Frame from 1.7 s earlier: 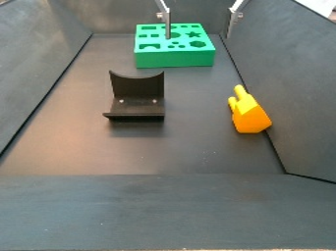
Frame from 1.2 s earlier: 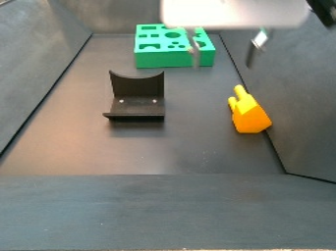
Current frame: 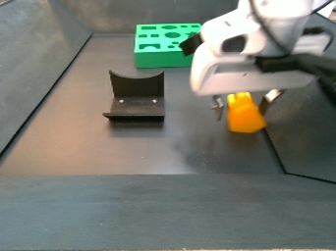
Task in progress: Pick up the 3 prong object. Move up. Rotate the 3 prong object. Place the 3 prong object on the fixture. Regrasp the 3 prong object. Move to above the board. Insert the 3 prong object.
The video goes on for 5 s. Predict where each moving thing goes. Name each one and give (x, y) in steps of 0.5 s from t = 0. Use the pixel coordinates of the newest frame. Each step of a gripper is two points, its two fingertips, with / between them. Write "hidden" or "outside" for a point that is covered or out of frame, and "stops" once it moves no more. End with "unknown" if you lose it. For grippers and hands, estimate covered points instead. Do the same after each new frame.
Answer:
orange three-prong object: (244, 111) (237, 109) (229, 107) (225, 106) (225, 105) (225, 105) (226, 104) (228, 101) (228, 93) (222, 79) (217, 67)
gripper: (219, 118)/(258, 114) (203, 124)/(241, 122) (198, 115)/(238, 122) (199, 109)/(236, 120) (203, 106)/(239, 116) (205, 110)/(240, 121) (217, 113)/(233, 118) (217, 111)/(234, 116) (221, 102)/(238, 106) (213, 88)/(231, 93) (207, 80)/(226, 85)

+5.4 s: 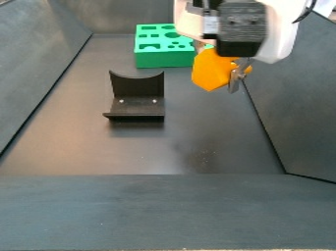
orange three-prong object: (217, 68) (219, 68) (221, 69) (223, 70) (226, 71) (226, 72) (224, 73) (222, 80) (219, 97) (216, 110) (215, 111)
gripper: (208, 80)/(224, 87) (211, 79)/(221, 88) (214, 79)/(217, 88) (217, 79)/(214, 88) (220, 80)/(211, 87) (223, 81)/(208, 86) (225, 82)/(206, 84) (225, 86)/(206, 86) (222, 102)/(204, 102) (219, 113)/(202, 114) (227, 116)/(190, 118)

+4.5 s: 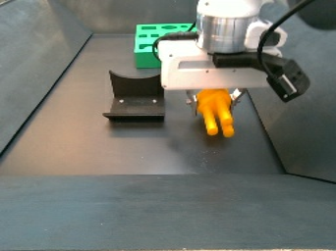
gripper: (219, 113)/(202, 114) (227, 116)/(190, 118) (232, 100)/(192, 101) (235, 85)/(194, 88) (232, 85)/(197, 96) (226, 83)/(203, 100) (219, 82)/(210, 102) (212, 81)/(218, 103) (206, 82)/(226, 102) (200, 83)/(232, 100) (196, 86)/(236, 97)

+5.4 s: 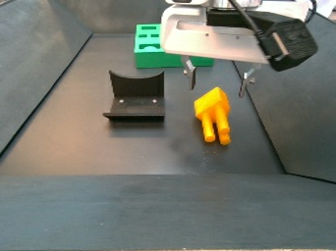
orange three-prong object: (214, 114) (214, 114) (214, 114) (214, 113) (214, 111) (215, 105) (219, 86) (224, 64) (221, 42) (208, 22) (190, 7)
gripper: (194, 88)/(237, 94) (193, 91)/(236, 91) (193, 101)/(234, 101) (192, 112)/(231, 112) (198, 120)/(221, 120) (202, 110)/(220, 110) (204, 94)/(223, 94) (207, 75)/(227, 75) (211, 51)/(234, 51) (198, 31)/(220, 31) (174, 19)/(196, 20)

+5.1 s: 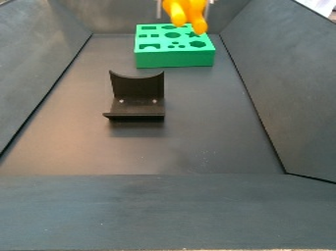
orange three-prong object: (185, 5) (167, 2) (147, 18) (133, 21) (134, 44) (136, 66) (136, 85) stops
gripper: (170, 17)/(191, 19) (153, 12)/(175, 13) (136, 26)/(156, 27) (123, 25)/(143, 25) (124, 23)/(144, 23) (127, 57)/(145, 56) (127, 83)/(143, 83) (127, 84)/(143, 83) (113, 70)/(152, 70) (108, 40)/(150, 40) (111, 6)/(154, 5)

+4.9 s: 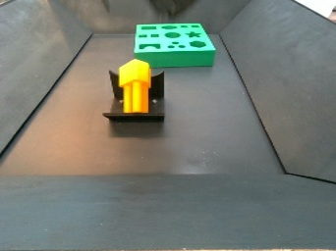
gripper: (110, 8)/(153, 6) (110, 8)/(153, 5) (110, 11)/(154, 7) (110, 10)/(156, 7) (111, 8)/(157, 7) (111, 7)/(159, 4) (110, 8)/(158, 5) (116, 39)/(160, 36) (119, 68)/(159, 65) (120, 85)/(158, 83) (127, 85)/(150, 84)

